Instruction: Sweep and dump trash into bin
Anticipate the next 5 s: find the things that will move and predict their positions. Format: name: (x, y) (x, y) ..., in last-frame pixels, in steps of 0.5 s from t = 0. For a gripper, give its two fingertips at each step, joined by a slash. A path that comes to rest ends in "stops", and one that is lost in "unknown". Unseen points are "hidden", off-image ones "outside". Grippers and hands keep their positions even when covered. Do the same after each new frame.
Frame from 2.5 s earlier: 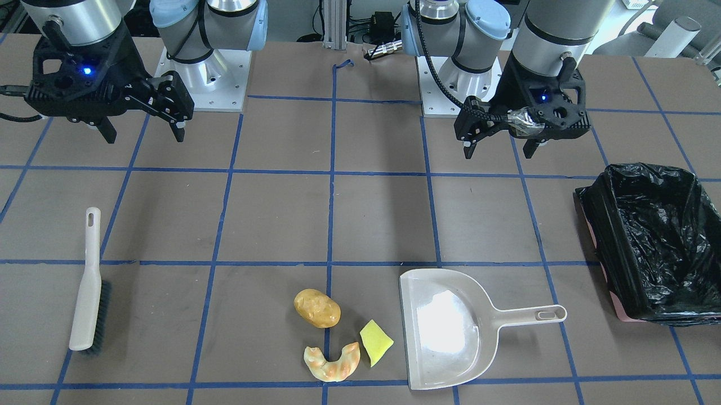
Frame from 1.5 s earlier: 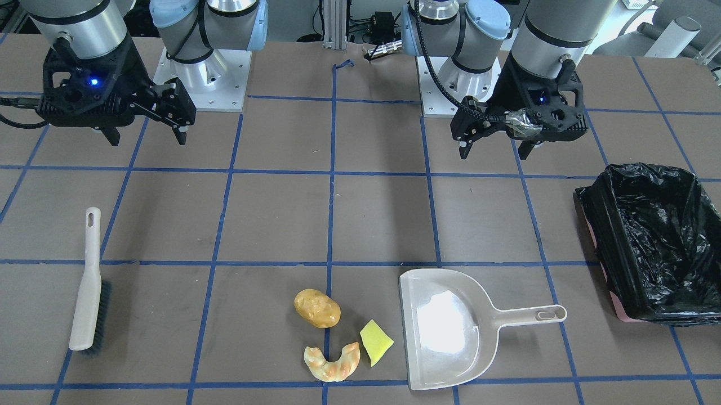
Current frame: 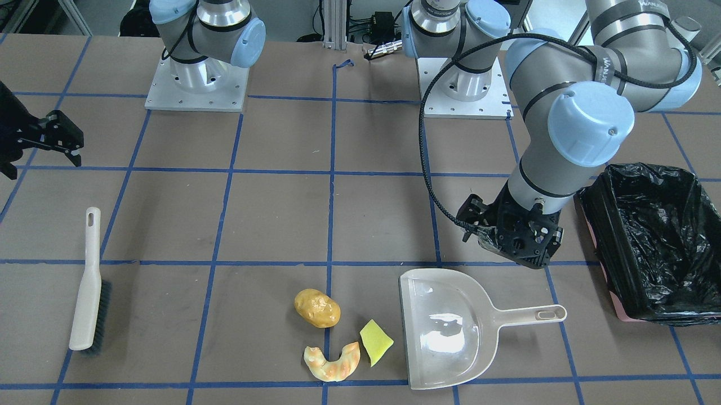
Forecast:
white hand brush: (88, 286) (88, 286) (88, 286) (88, 286) (88, 286) (88, 286) (88, 286) (88, 286) (88, 286) (89, 287) (107, 288)
robot's left gripper: (514, 259)/(465, 239) (535, 306)/(500, 267) (528, 330)/(512, 285) (522, 338)/(512, 293) (523, 342)/(512, 297) (521, 334)/(513, 306) (519, 328)/(515, 312) stops
robot's right gripper: (78, 164)/(19, 176) (80, 191)/(29, 205) (86, 214)/(38, 226) (97, 229)/(50, 238) (104, 230)/(59, 239) (113, 232)/(70, 240) (114, 235)/(77, 242) (113, 235)/(78, 242) (110, 237)/(82, 242) (103, 239)/(90, 241) (100, 241)/(87, 243)

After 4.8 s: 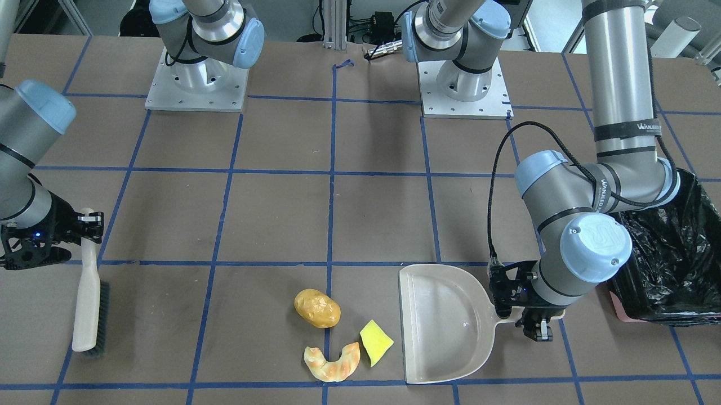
white hand brush: (89, 287) (136, 289) (183, 292) (230, 295) (252, 299) (273, 303) (298, 306) (324, 309) (359, 303) (394, 298) (427, 292)
brown potato: (317, 308) (317, 308) (317, 308) (317, 308) (317, 308) (318, 308) (336, 304) (356, 300) (385, 297) (420, 294) (453, 295)
yellow sponge piece: (375, 342) (375, 342) (375, 342) (375, 342) (375, 342) (375, 342) (380, 342) (386, 342) (400, 339) (421, 336) (445, 336)
curved croissant: (332, 363) (332, 363) (332, 363) (332, 363) (332, 363) (333, 364) (342, 366) (353, 369) (376, 370) (391, 368) (394, 362)
robot's right gripper: (100, 240)/(87, 242) (131, 247)/(118, 247) (197, 248)/(184, 247) (246, 246)/(233, 246) (269, 250)/(256, 250) (286, 254)/(274, 254) (308, 262)/(296, 261) (339, 263)/(327, 262) (373, 261)/(361, 259) (406, 250)/(395, 249) (444, 241)/(432, 240)

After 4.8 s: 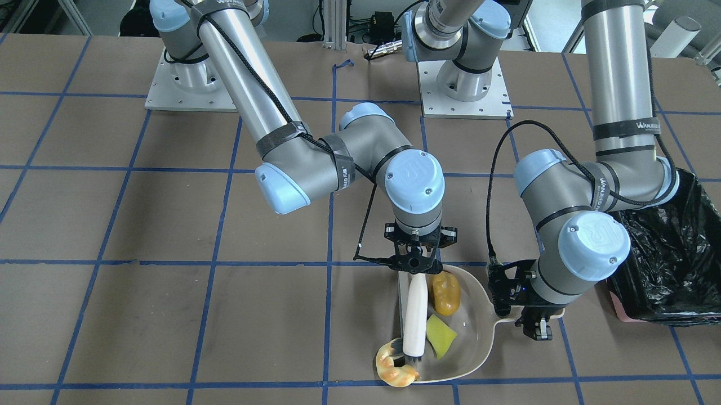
white hand brush: (417, 295) (441, 288) (420, 293) (394, 300) (377, 315) (361, 330) (365, 330) (388, 314) (409, 299) (389, 307) (320, 316)
white dustpan: (461, 322) (461, 322) (461, 322) (461, 322) (461, 322) (461, 322) (461, 322) (461, 322) (461, 322) (462, 322) (477, 312)
brown potato: (445, 292) (465, 300) (461, 296) (453, 290) (453, 290) (453, 290) (453, 290) (453, 290) (453, 290) (453, 290) (466, 280)
yellow sponge piece: (439, 335) (453, 338) (447, 335) (440, 331) (439, 331) (439, 331) (439, 331) (446, 330) (463, 328) (468, 328) (483, 319)
curved croissant: (394, 364) (394, 357) (394, 357) (394, 357) (394, 357) (394, 357) (398, 356) (412, 352) (433, 345) (437, 343) (449, 334)
robot's right gripper: (428, 246)/(416, 245) (456, 233)/(444, 233) (448, 231)/(435, 230) (409, 246)/(397, 244) (357, 271)/(344, 270) (354, 282)/(342, 282) (367, 279)/(355, 279) (387, 266)/(375, 267) (409, 251)/(398, 252) (404, 254)/(392, 254) (343, 259)/(330, 258)

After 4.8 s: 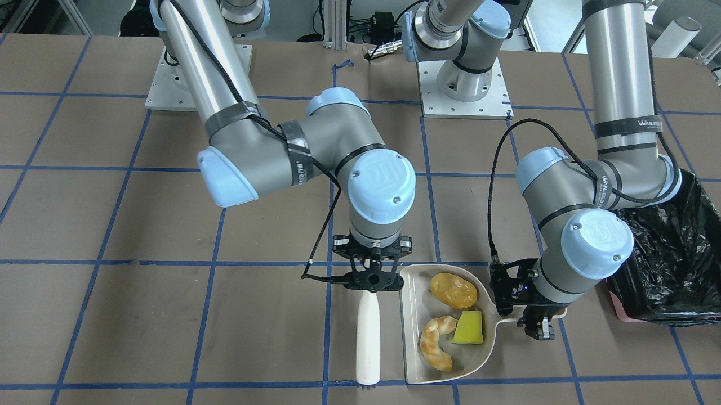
white hand brush: (368, 315) (245, 317) (148, 315) (86, 311) (82, 311) stops
white dustpan: (463, 322) (499, 297) (567, 262) (641, 227) (675, 208) (709, 190) (716, 193) (715, 202) (714, 211) (649, 239) (570, 271)
brown potato: (453, 290) (487, 264) (552, 229) (616, 202) (625, 211) (635, 221) (644, 223) (654, 223) (665, 223) stops
yellow sponge piece: (469, 328) (505, 304) (572, 269) (635, 239) hidden hidden hidden hidden (680, 272) hidden hidden
curved croissant: (436, 343) (470, 319) (538, 285) (604, 254) hidden hidden hidden hidden hidden hidden hidden
robot's left gripper: (519, 324)/(515, 309) (548, 306)/(543, 290) (631, 263)/(624, 247) outside/(718, 210) outside outside outside outside outside outside (626, 296)/(625, 279)
robot's right gripper: (376, 259)/(363, 258) (271, 258)/(256, 257) (153, 249)/(138, 249) (106, 257)/(92, 257) (98, 258)/(84, 259) (100, 261)/(86, 261) (101, 261)/(88, 261) (102, 261)/(89, 262) (105, 262)/(82, 262) (93, 255)/(43, 255) (74, 190)/(18, 183)

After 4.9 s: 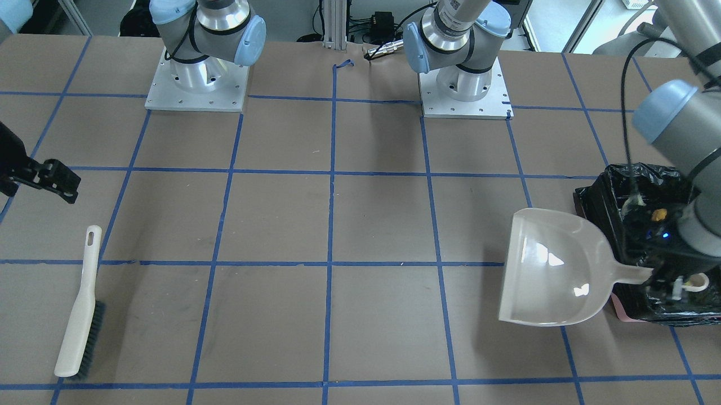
white dustpan: (575, 269) (538, 285) (502, 302) (466, 318) (466, 322) stops
robot's left gripper: (643, 292)/(642, 275) (536, 316)/(535, 300) (518, 321)/(516, 305) (519, 325)/(516, 309) (520, 329)/(517, 313) (520, 331)/(517, 315) (519, 334)/(514, 311) (528, 325)/(511, 282) (540, 259)/(509, 220) (537, 195)/(493, 169) (546, 147)/(496, 145)
robot's right gripper: (74, 200)/(18, 193) (111, 160)/(50, 155) (172, 152)/(112, 148) (175, 146)/(115, 142) (179, 131)/(118, 128) (188, 128)/(129, 127) stops

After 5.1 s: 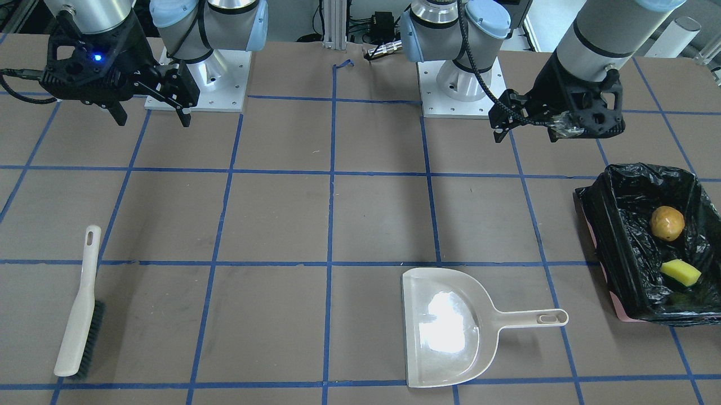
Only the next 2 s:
robot's left gripper: (547, 141)/(496, 141) (527, 131)/(474, 135) (524, 141)/(469, 139) (529, 147)/(472, 145) (528, 146)/(472, 144)

